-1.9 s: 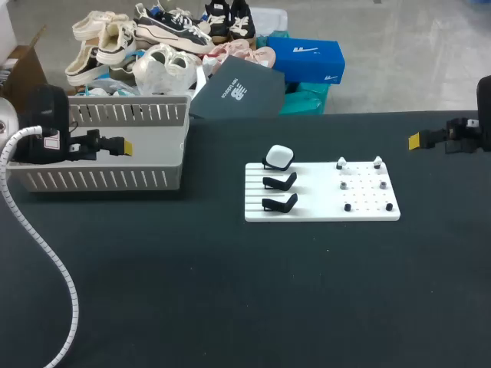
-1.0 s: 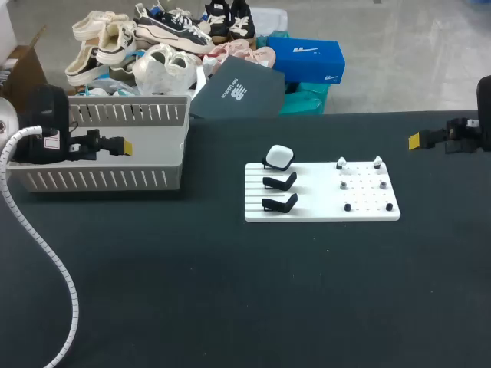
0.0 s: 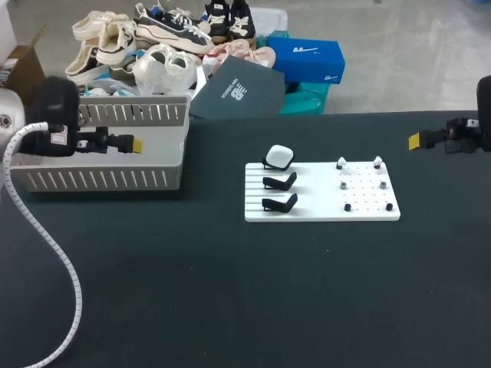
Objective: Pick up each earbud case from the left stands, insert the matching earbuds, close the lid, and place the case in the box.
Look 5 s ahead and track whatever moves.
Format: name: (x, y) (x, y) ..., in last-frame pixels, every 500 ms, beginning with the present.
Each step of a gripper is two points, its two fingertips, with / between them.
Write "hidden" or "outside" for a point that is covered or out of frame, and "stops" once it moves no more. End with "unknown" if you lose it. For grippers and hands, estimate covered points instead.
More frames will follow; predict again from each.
robot's left gripper: (106, 150)/(140, 149) (128, 124)/(154, 136) (158, 105)/(171, 131) (197, 103)/(203, 133) (224, 120)/(225, 148) (242, 134)/(242, 160) (252, 140)/(252, 159) (259, 147)/(259, 162) (266, 150)/(267, 163) (273, 153)/(273, 165) (276, 153)/(277, 165)

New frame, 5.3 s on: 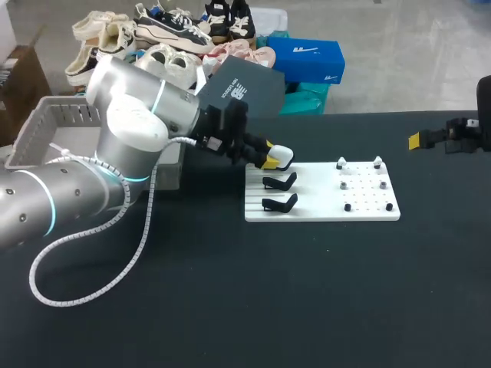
white earbud case: (280, 156) (279, 156) (275, 141) (275, 143) (276, 146) (278, 151) (281, 159) (285, 166) (299, 167) (302, 167) (303, 167)
robot's left gripper: (277, 155)/(278, 166) (277, 156)/(277, 163) (274, 142)/(273, 149) (272, 126)/(270, 134) (276, 137)/(275, 146) (274, 149)/(275, 158) (272, 149)/(274, 159) (284, 167)/(286, 176) (298, 167)/(300, 176) stops
robot's right gripper: (413, 145)/(446, 148) (413, 145)/(446, 148) (413, 145)/(446, 148) (413, 145)/(446, 148) (413, 145)/(446, 148) (413, 145)/(446, 148) (413, 145)/(446, 148) (413, 145)/(446, 148) (398, 162)/(430, 157) (369, 178)/(400, 163) (336, 179)/(368, 163)

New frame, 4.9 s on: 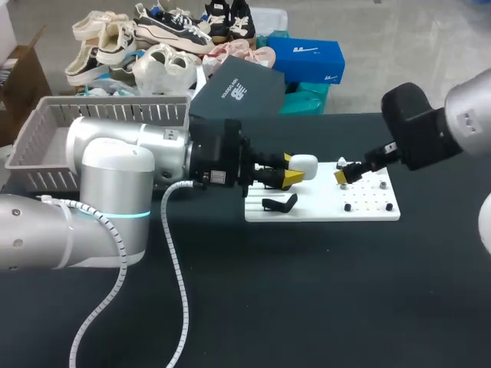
robot's right gripper: (340, 179)/(372, 163) (319, 179)/(352, 163) (313, 177)/(346, 161) (308, 174)/(342, 159) (307, 172)/(342, 158) (306, 164)/(341, 150) (325, 146)/(361, 132) (359, 157)/(395, 136) (367, 163)/(398, 145) (374, 162)/(392, 153) (373, 164)/(390, 155)

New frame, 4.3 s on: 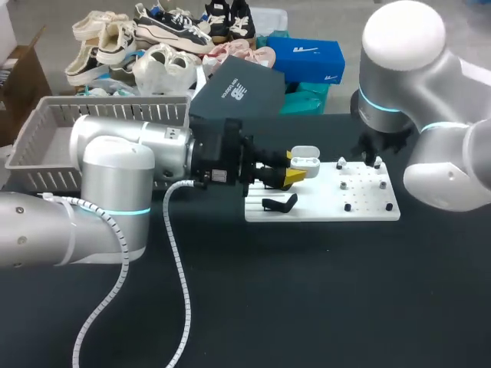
white earbud: (378, 161) hidden hidden hidden hidden (381, 133) hidden hidden hidden (326, 149) (326, 146)
robot's right gripper: (374, 162)/(392, 151) (374, 164)/(391, 154) (373, 166)/(389, 157) (374, 166)/(388, 158) (378, 164)/(384, 161) (377, 148)/(383, 144) (373, 133)/(380, 129) (342, 146)/(348, 140) (330, 157)/(337, 151) (322, 152)/(330, 146) (326, 149)/(335, 147)

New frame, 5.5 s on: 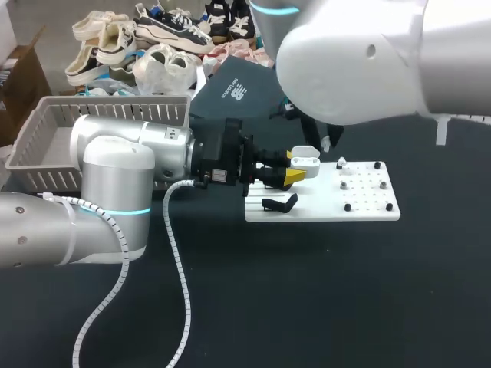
white earbud: (326, 143) (327, 141) (326, 141) (322, 142) (313, 143) (311, 149) (310, 152) (310, 153) (311, 155) (311, 157) (311, 159)
robot's right gripper: (324, 147)/(333, 144) (327, 141)/(335, 141) (326, 141)/(334, 141) (320, 142)/(329, 144) (313, 145)/(321, 147) (311, 150)/(319, 152) (310, 154)/(318, 156) (310, 155)/(318, 157) (311, 156)/(318, 158) (313, 157)/(320, 159) (312, 161)/(320, 163)

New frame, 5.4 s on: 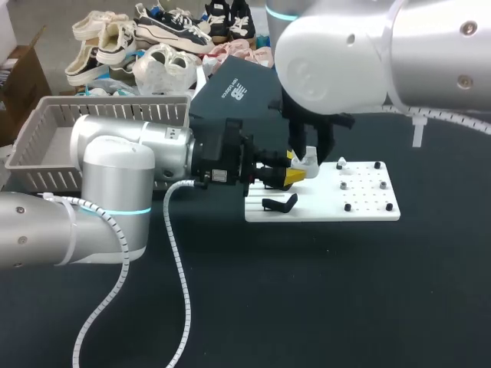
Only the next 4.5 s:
robot's right gripper: (306, 159)/(322, 163) (322, 135)/(338, 142) (350, 125)/(373, 134) (352, 130)/(382, 136) (356, 138)/(377, 145) (343, 150)/(363, 158) (337, 157)/(356, 165) (338, 158)/(354, 165) (336, 160)/(352, 168) (336, 161)/(349, 168)

